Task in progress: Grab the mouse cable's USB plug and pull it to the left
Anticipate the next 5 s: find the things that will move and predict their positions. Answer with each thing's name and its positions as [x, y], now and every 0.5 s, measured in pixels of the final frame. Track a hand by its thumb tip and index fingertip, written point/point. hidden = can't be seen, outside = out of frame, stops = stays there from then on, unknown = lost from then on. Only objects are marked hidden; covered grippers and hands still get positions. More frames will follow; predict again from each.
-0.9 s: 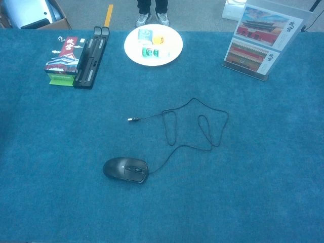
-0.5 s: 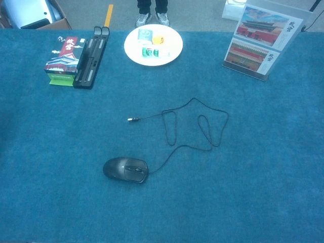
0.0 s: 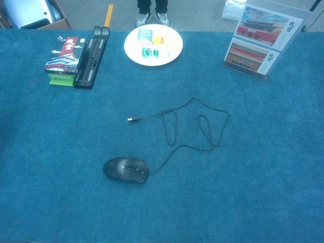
robot hand: outside [31, 131]/[34, 84] [53, 134]/[61, 92] [81, 132]/[89, 99] [100, 128]/[107, 101] [111, 126]/[117, 103] [119, 122]/[122, 104] [126, 122]/[127, 106] [132, 123]/[131, 109] [136, 122]/[134, 111] [135, 122]/[133, 114]

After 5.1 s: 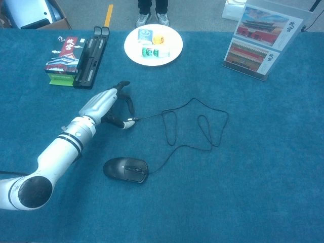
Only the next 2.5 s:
mouse cable's USB plug: [133, 119] [134, 117] [136, 115] [129, 101] [107, 87] [86, 89]
robot hand: [135, 121]/[133, 114] [134, 118]/[134, 116] [136, 117]/[133, 115] [129, 103]/[126, 101] [105, 90]/[102, 87] [83, 92]/[82, 88]

